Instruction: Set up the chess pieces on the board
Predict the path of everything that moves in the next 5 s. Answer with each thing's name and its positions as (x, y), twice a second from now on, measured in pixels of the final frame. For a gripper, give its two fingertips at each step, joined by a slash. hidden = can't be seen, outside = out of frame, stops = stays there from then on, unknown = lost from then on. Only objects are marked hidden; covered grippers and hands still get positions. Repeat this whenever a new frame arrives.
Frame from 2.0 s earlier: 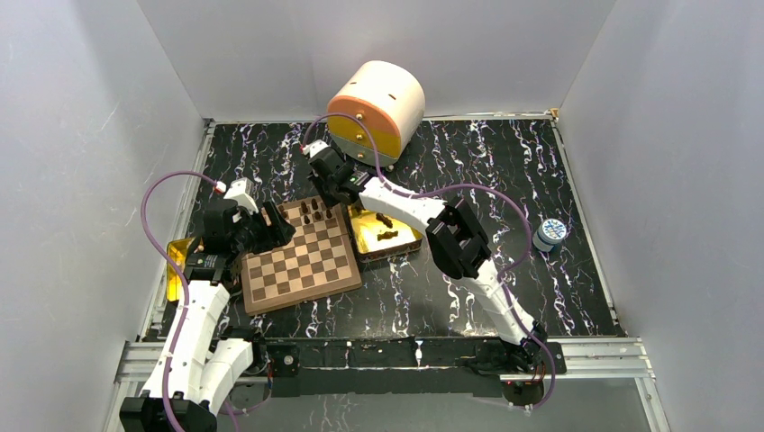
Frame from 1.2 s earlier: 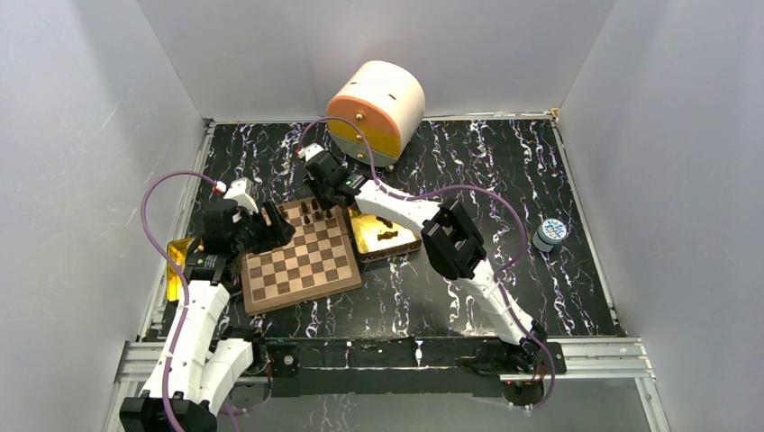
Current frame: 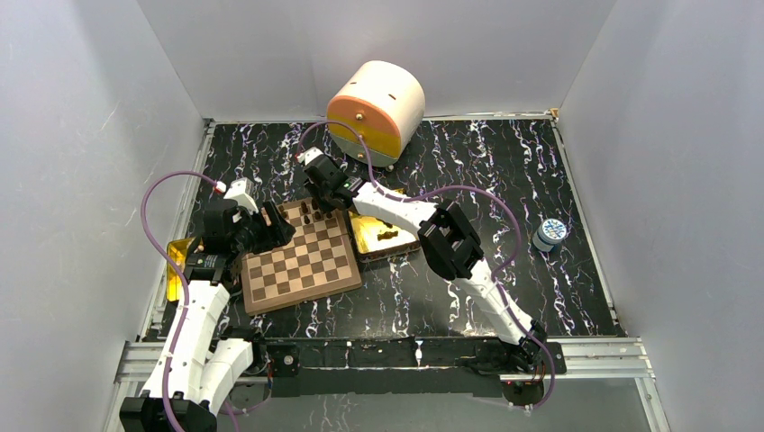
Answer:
robot's right gripper: (323, 204)/(330, 200) (322, 202)/(330, 197) (322, 201)/(330, 195) (320, 197)/(330, 190) (355, 201)/(364, 196) (367, 207)/(375, 202) (357, 209)/(366, 205) (353, 204)/(361, 200) (356, 203)/(362, 201) stops

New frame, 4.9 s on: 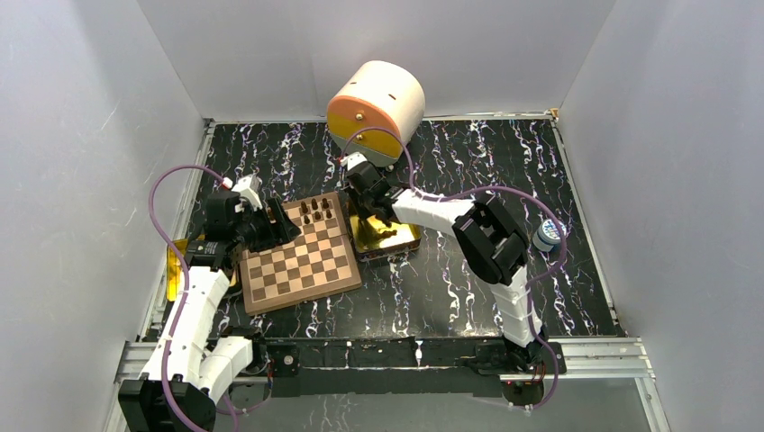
robot's left gripper: (278, 236)/(299, 229) (264, 225)/(287, 218) (253, 225)/(277, 217) (252, 224)/(277, 216) (264, 227)/(286, 219) (281, 234)/(301, 229) (312, 236)/(325, 234) (322, 236)/(333, 235) (324, 236)/(334, 235) (326, 238)/(333, 237) (325, 240)/(330, 240)
robot's right gripper: (360, 208)/(363, 206) (354, 202)/(357, 201) (331, 222)/(334, 220) (327, 240)/(331, 237) (328, 236)/(336, 230) (362, 233)/(370, 228) (391, 224)/(399, 220) stops

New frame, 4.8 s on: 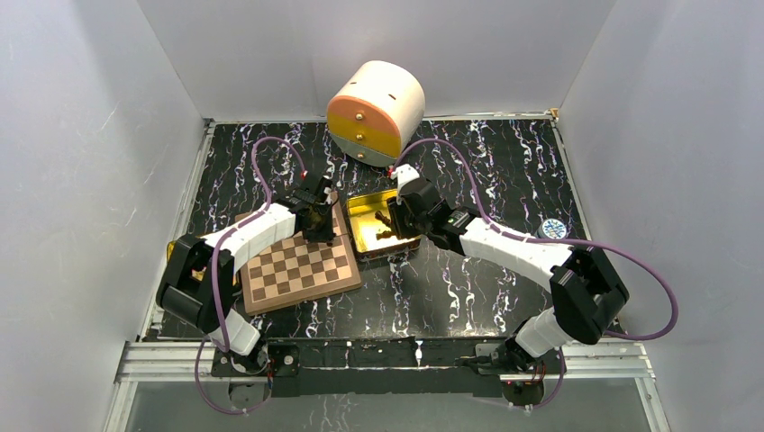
dark chess pawn: (330, 242) (304, 228) (286, 219) stops
robot's left gripper: (326, 240)/(331, 240) (316, 227)/(321, 227) (282, 214)/(286, 213) (282, 219)/(286, 218) (280, 223)/(285, 222) (280, 223)/(285, 222) (278, 226)/(291, 223) (281, 208)/(301, 204) (289, 226)/(308, 222) stops
robot's right gripper: (392, 226)/(400, 223) (392, 227)/(400, 223) (392, 226)/(399, 223) (393, 228)/(400, 224) (393, 228)/(400, 224) (393, 228)/(400, 224) (392, 228)/(400, 225) (387, 226)/(396, 222) (384, 219)/(394, 214) (385, 220)/(392, 216) (383, 216)/(387, 214)

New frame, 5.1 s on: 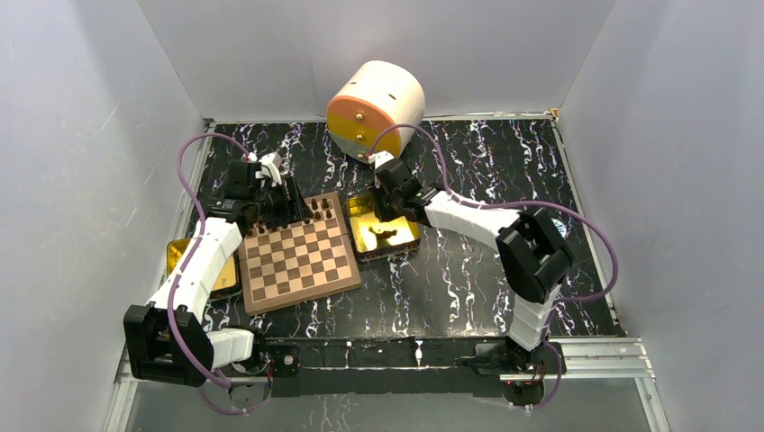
tall dark chess piece: (381, 215) (347, 206) (338, 208) (335, 214) (338, 220) (348, 230) (340, 223) (336, 220) hidden hidden hidden
robot's left gripper: (295, 219)/(312, 215) (317, 211)/(330, 202) (328, 202)/(332, 196) (331, 199)/(334, 195) (333, 209)/(336, 206) (333, 211)/(336, 207) (335, 212)/(337, 208) (334, 214)/(336, 209) (313, 212)/(327, 200) (250, 187)/(275, 178) (240, 192)/(267, 184)
robot's right gripper: (378, 213)/(382, 211) (347, 209)/(350, 209) (335, 208)/(339, 209) (331, 210)/(336, 210) (337, 228)/(346, 222) (352, 234)/(356, 215) (337, 236)/(336, 217) (335, 224)/(335, 220) (337, 227)/(337, 222) (324, 220)/(327, 216) (323, 236)/(326, 234)

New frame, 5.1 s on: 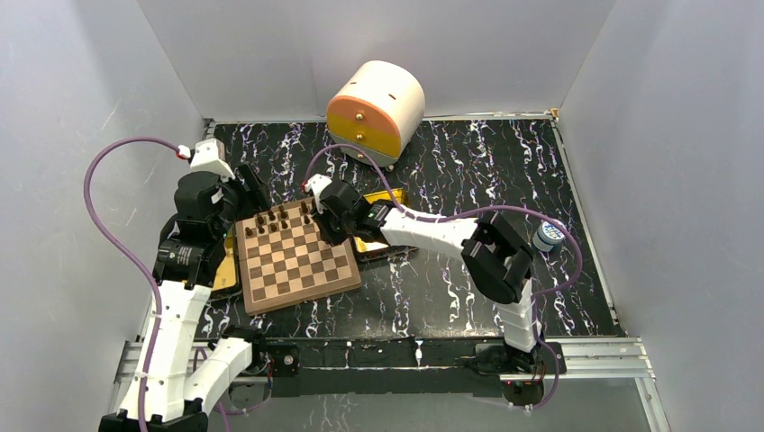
tall dark chess piece: hidden hidden (328, 239) (328, 239) (328, 239) (328, 239) (328, 239) (328, 239) (321, 230) (302, 209) (289, 205)
robot's left gripper: (241, 192)/(268, 185) (249, 192)/(275, 187) (268, 201)/(292, 197) (293, 221)/(309, 218) (322, 231)/(334, 231) (325, 233)/(337, 234) (323, 235)/(334, 235) (326, 239)/(332, 240) (321, 236)/(327, 236) (296, 205)/(302, 204) (287, 204)/(293, 202)
robot's right gripper: (323, 236)/(327, 233) (322, 241)/(330, 235) (328, 238)/(349, 222) (351, 248)/(378, 229) (362, 250)/(389, 232) stops

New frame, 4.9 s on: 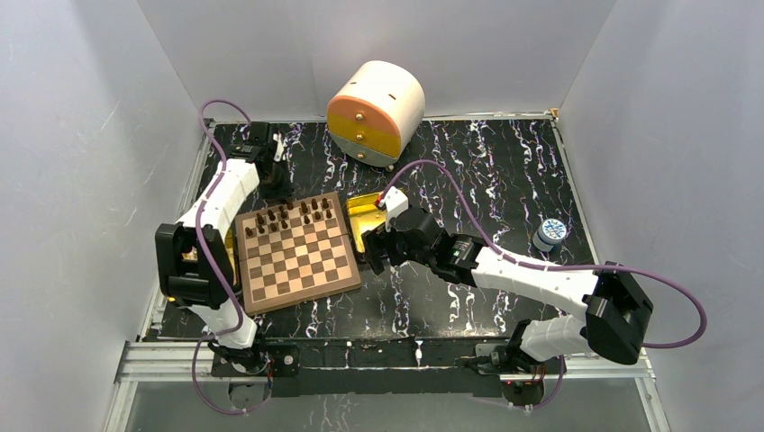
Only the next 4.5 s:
robot's left gripper: (286, 203)/(292, 201) (291, 205)/(296, 203) (291, 206)/(297, 205) (289, 207)/(295, 206) (290, 206)/(295, 205) (290, 208)/(295, 207) (287, 207)/(299, 205) (285, 192)/(300, 190) (299, 213)/(314, 210) (291, 225)/(308, 223)
robot's right gripper: (365, 255)/(392, 236) (365, 255)/(392, 236) (367, 257)/(393, 238) (367, 257)/(393, 238) (367, 256)/(393, 238) (367, 257)/(393, 238) (368, 252)/(396, 235) (376, 237)/(402, 226) (388, 228)/(400, 223) (378, 228)/(388, 222)

